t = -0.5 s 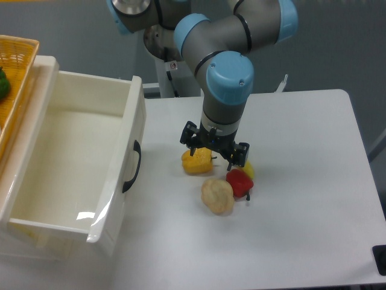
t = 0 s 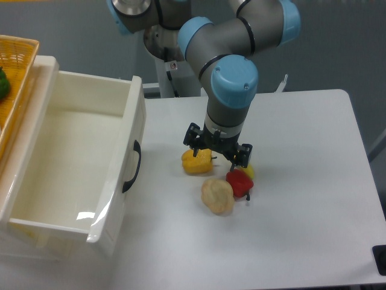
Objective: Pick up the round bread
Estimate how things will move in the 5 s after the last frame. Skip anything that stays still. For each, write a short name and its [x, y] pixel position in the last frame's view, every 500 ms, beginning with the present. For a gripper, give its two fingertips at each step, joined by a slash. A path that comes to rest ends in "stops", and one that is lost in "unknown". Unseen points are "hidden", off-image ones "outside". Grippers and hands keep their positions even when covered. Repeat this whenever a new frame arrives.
gripper: [231, 167]/[197, 154] [227, 166]/[194, 154] [226, 172]/[195, 161] [236, 184]/[203, 178] [240, 194]/[208, 187] [240, 200]/[209, 194] [240, 202]/[209, 196] [238, 202]/[208, 196] [234, 202]/[212, 198] [224, 201]/[222, 200] [224, 196]/[224, 196]

